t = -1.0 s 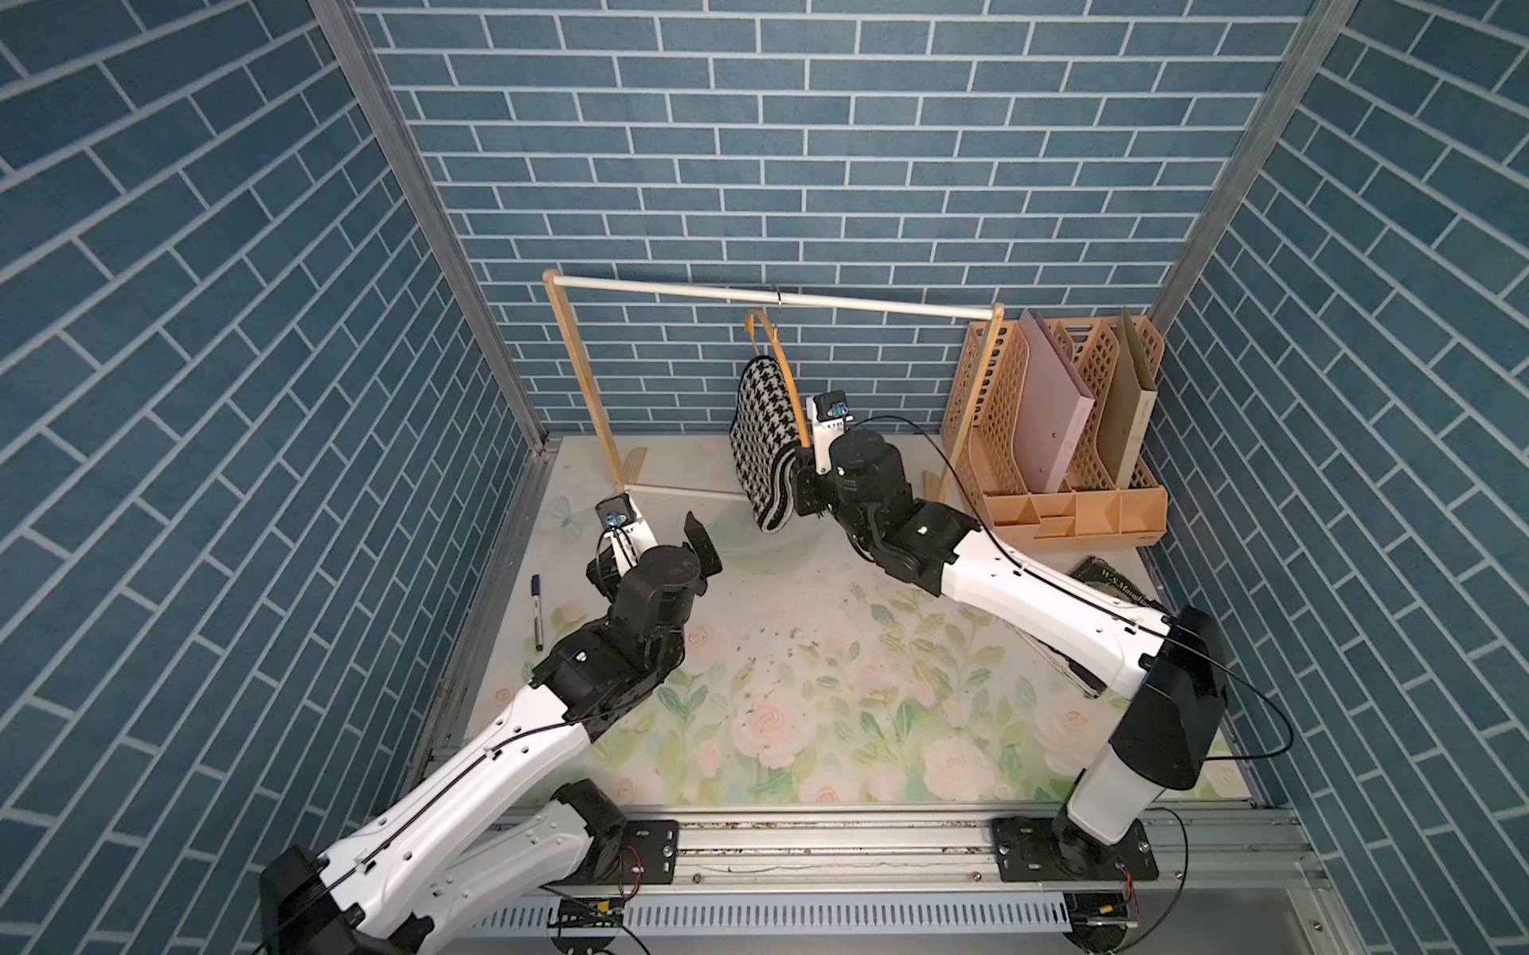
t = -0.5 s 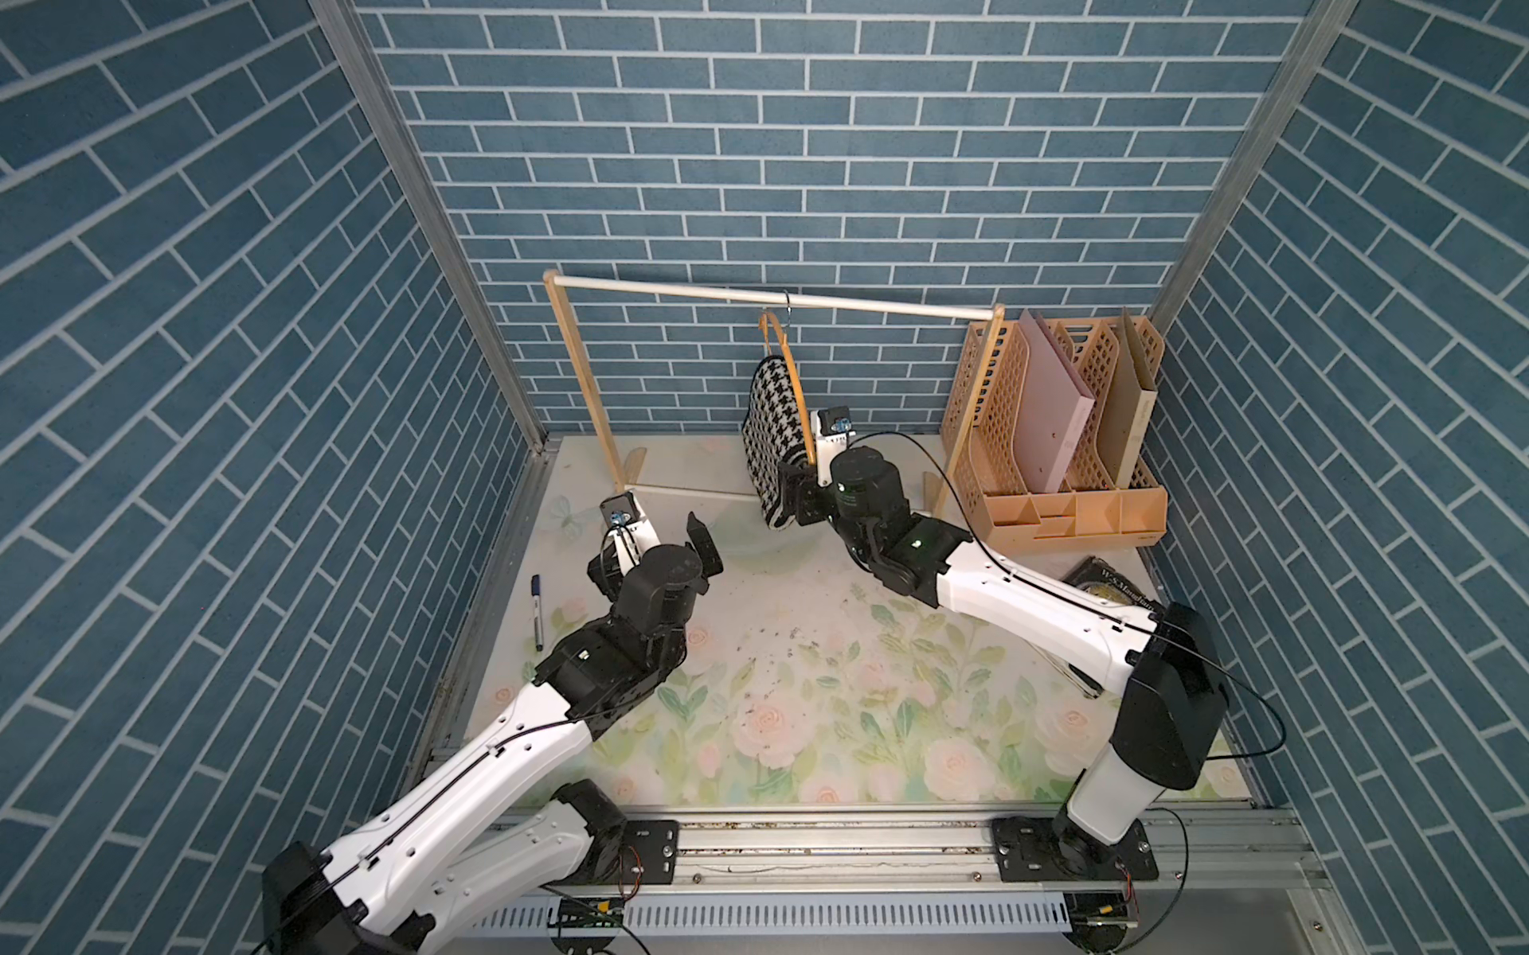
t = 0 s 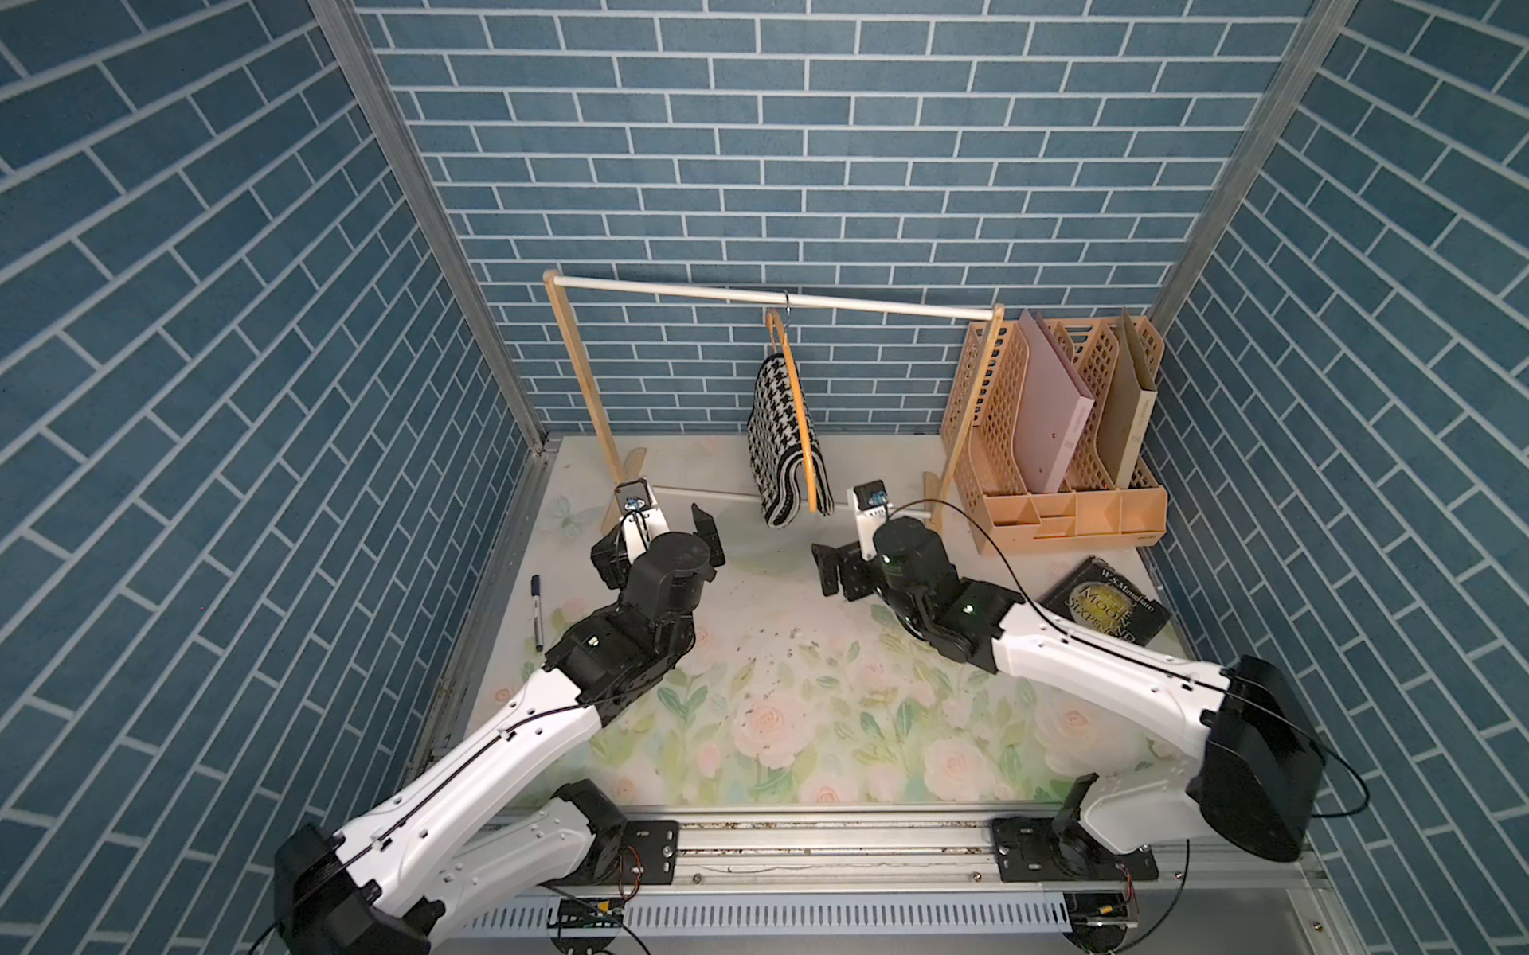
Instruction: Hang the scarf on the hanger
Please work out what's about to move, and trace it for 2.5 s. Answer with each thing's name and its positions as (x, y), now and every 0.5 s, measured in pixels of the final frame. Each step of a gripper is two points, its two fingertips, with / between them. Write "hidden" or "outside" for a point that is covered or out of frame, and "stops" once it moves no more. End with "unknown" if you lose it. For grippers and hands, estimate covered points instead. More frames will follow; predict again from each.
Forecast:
robot's left gripper: (622, 527)/(694, 508) (563, 573)/(628, 551) (576, 577)/(638, 563) (584, 569)/(646, 560) stops
robot's right gripper: (812, 547)/(869, 527) (995, 571)/(1062, 575) (1017, 574)/(1079, 582) (1016, 562)/(1078, 569) stops

